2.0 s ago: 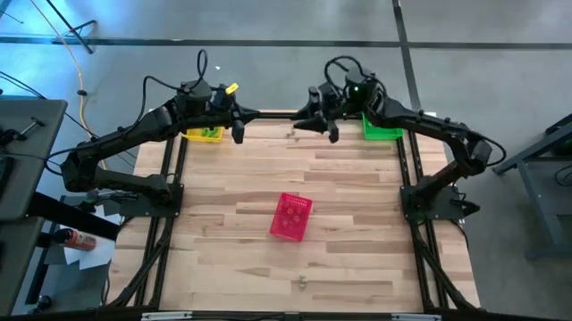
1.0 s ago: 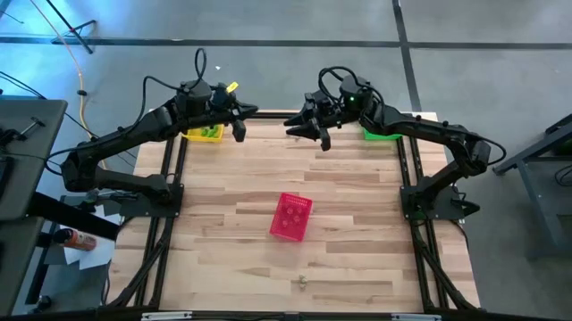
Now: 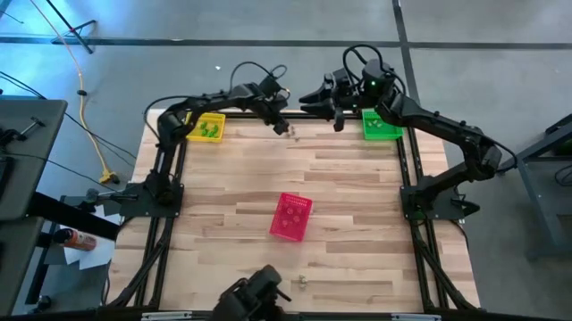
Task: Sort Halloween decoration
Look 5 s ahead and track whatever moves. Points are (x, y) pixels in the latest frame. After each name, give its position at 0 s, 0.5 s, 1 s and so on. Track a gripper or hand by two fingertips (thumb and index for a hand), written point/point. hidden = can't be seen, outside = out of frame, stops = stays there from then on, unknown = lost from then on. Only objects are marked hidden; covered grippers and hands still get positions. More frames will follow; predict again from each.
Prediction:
hand on the left: outside outside outside (230, 302)/(234, 288) (214, 309)/(218, 292) outside outside outside outside outside outside
robot's left gripper: (282, 127)/(288, 132) (283, 131)/(286, 138) (290, 131)/(290, 139) (276, 115)/(277, 120) (259, 88)/(259, 88) (248, 101)/(248, 101) (251, 106)/(251, 106) stops
robot's right gripper: (301, 107)/(300, 101) (298, 106)/(298, 100) (298, 105)/(298, 99) (299, 95)/(300, 90) (307, 92)/(311, 88) (307, 105)/(308, 105) (304, 132)/(304, 132) (302, 131)/(302, 131) (301, 136)/(301, 136) (290, 137)/(290, 137) (300, 127)/(300, 127)

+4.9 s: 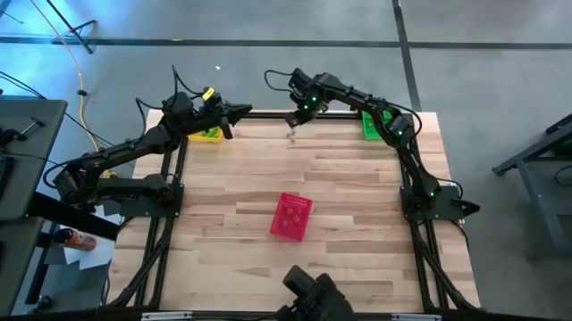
robot's left gripper: (252, 107)/(252, 107) (252, 107)/(252, 107) (252, 107)/(252, 107) (252, 107)/(252, 107) (252, 107)/(252, 107) (253, 106)/(253, 106) (276, 112)/(276, 112) (282, 127)/(283, 129) (282, 135)/(285, 142) (284, 137)/(287, 145) (287, 140)/(288, 148)
robot's right gripper: (298, 125)/(298, 125) (296, 135)/(296, 135) (292, 141)/(292, 141) (296, 142)/(296, 142) (290, 140)/(290, 140) (298, 109)/(298, 109) (319, 81)/(319, 81) (344, 101)/(344, 101) (340, 115)/(340, 115) (338, 110)/(338, 110) (338, 110)/(338, 110)

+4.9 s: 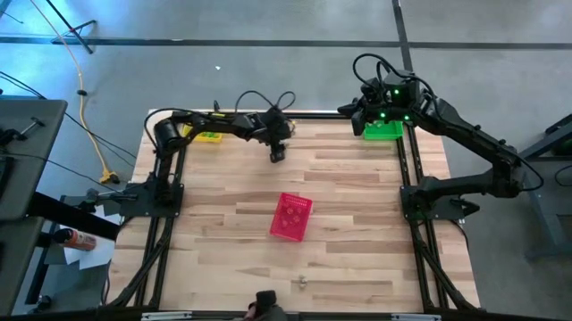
robot's left gripper: (283, 141)/(285, 149) (287, 140)/(289, 148) (285, 143)/(287, 148) (286, 144)/(287, 149) (286, 145)/(287, 149) (287, 146)/(287, 147) (287, 144)/(287, 145) (292, 132)/(292, 137) (272, 104)/(275, 109) (240, 87)/(243, 93) (230, 91)/(233, 98)
robot's right gripper: (338, 110)/(338, 110) (338, 110)/(338, 110) (338, 110)/(338, 110) (338, 110)/(338, 110) (338, 109)/(338, 109) (338, 109)/(338, 109) (338, 109)/(338, 109) (339, 108)/(339, 108) (317, 122)/(317, 121) (299, 141)/(302, 135) (298, 149)/(299, 143)

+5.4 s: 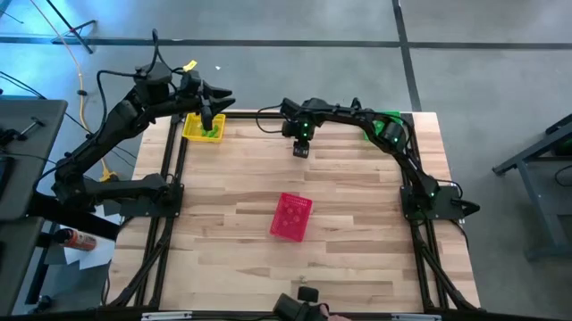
hand on the right: (320, 319)/(322, 307) (321, 319)/(323, 308) (321, 319)/(324, 309) (319, 318)/(321, 307) (316, 315)/(316, 302) (316, 312)/(312, 297) (316, 306)/(315, 290) (316, 299)/(317, 283) stops
robot's left gripper: (231, 93)/(234, 100) (231, 94)/(234, 100) (230, 95)/(233, 102) (229, 102)/(232, 109) (227, 103)/(230, 110) stops
robot's right gripper: (299, 149)/(300, 143) (301, 147)/(301, 144) (302, 146)/(302, 145) (303, 144)/(303, 144) (292, 132)/(293, 132) (288, 125)/(288, 125) (288, 126)/(288, 126) (300, 135)/(300, 128) (300, 135)/(299, 128) (299, 138)/(298, 132) (300, 137)/(300, 133)

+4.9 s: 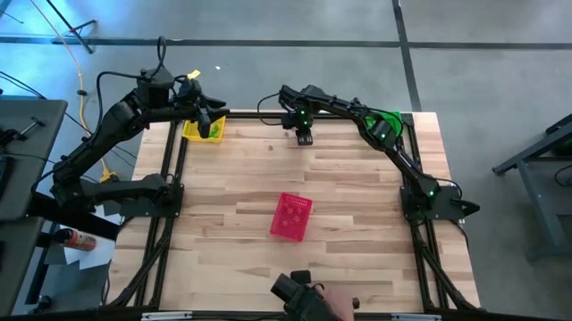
hand on the right: (314, 300)/(316, 286) (313, 303)/(318, 290) (313, 306)/(318, 293) (313, 308)/(318, 295) (315, 305)/(320, 292) (313, 308)/(321, 294) (310, 312)/(321, 298) (308, 314)/(320, 300) stops

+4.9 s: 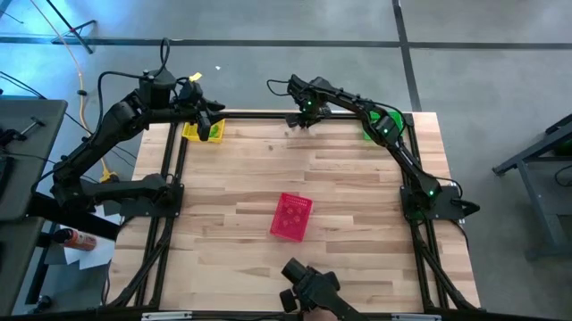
hand on the right: (304, 313)/(316, 300) (307, 312)/(317, 299) (312, 311)/(321, 297) (315, 309)/(325, 293) (320, 300)/(327, 283) (320, 295)/(326, 277) (322, 296)/(329, 279) (321, 300)/(326, 284) stops

